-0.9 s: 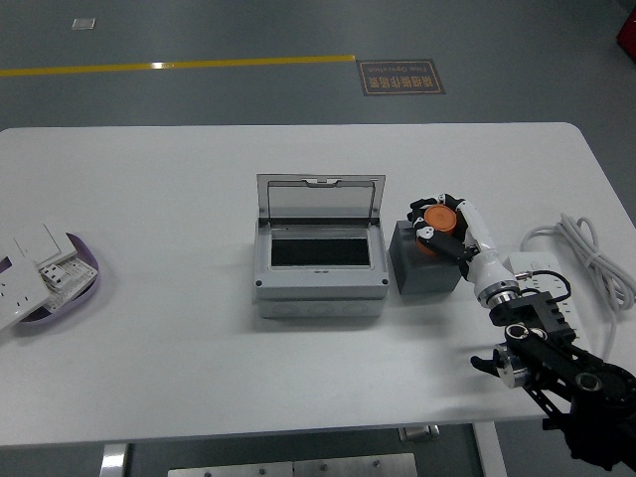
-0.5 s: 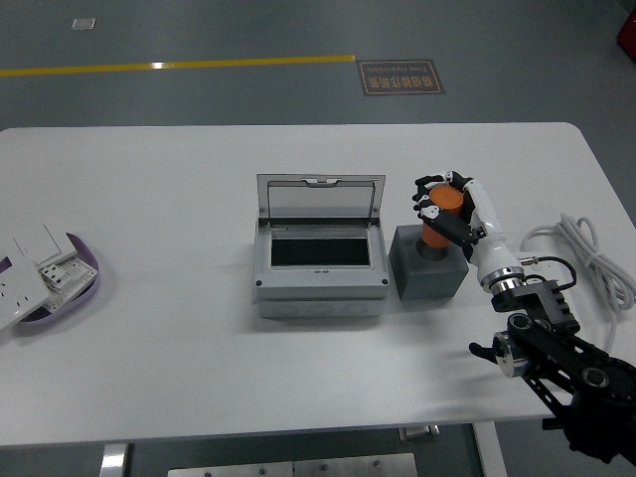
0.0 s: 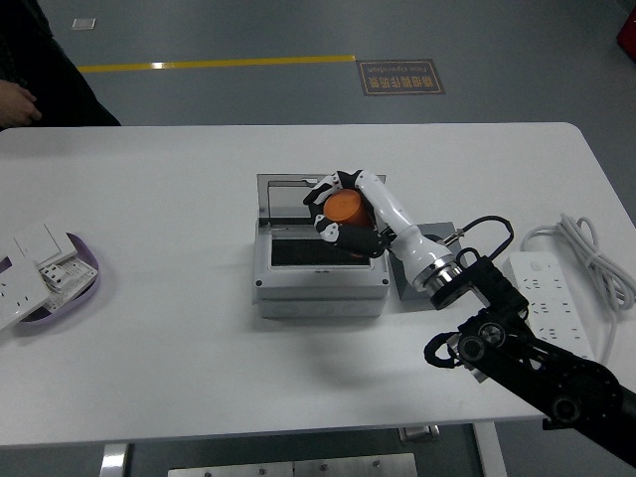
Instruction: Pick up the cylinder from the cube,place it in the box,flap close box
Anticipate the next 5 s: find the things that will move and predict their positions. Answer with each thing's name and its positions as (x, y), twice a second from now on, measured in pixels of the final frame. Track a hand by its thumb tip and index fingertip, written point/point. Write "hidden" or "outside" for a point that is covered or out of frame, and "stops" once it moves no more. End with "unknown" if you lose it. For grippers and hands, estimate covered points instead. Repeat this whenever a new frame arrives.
orange cylinder: (350, 220) (310, 244) (318, 244) (318, 252) hidden hidden hidden hidden hidden hidden hidden
transparent hinged box lid: (321, 198) (321, 198) (321, 198) (321, 198) (320, 198) (319, 197) (319, 204) (322, 228) (324, 241) stops
white and black robot hand: (318, 222)/(306, 201) (279, 261)/(273, 222) (291, 259)/(280, 229) (279, 264)/(280, 230) (263, 224)/(274, 187) (272, 188)/(285, 154) (288, 208)/(298, 174) (304, 240)/(304, 205) (342, 198)/(349, 170) (459, 157)/(453, 124) (516, 144)/(507, 101)
human hand on the left: (36, 98)/(41, 116) (165, 68)/(173, 85) (217, 124)/(218, 146) (262, 161)/(249, 200) (281, 172)/(257, 220) (283, 170)/(257, 218) (283, 174)/(256, 218) (280, 175)/(251, 220) (192, 97)/(183, 135) outside outside
human hand on the right: outside (261, 4)/(274, 13) (325, 110)/(341, 127) (357, 165)/(377, 204) (361, 170)/(387, 218) (361, 166)/(387, 218) (362, 169)/(389, 216) (363, 179)/(394, 216) (309, 138)/(314, 153) outside outside

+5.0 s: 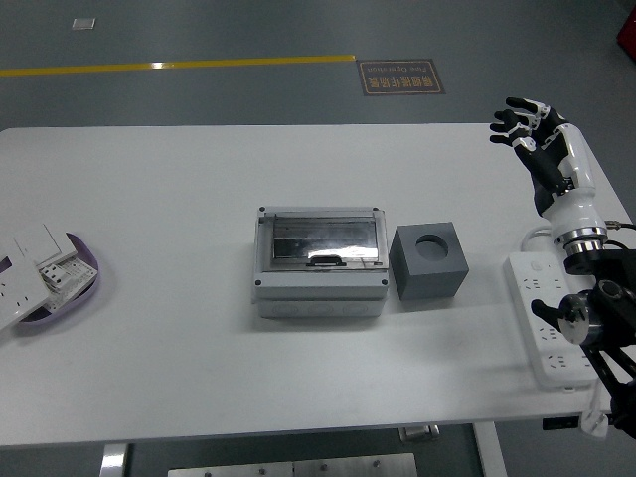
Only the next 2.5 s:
white and black robot hand: (516, 144)/(507, 101) (507, 156)/(501, 113) (505, 155)/(504, 107) (514, 156)/(516, 102) (522, 150)/(526, 98) (523, 153)/(526, 101)

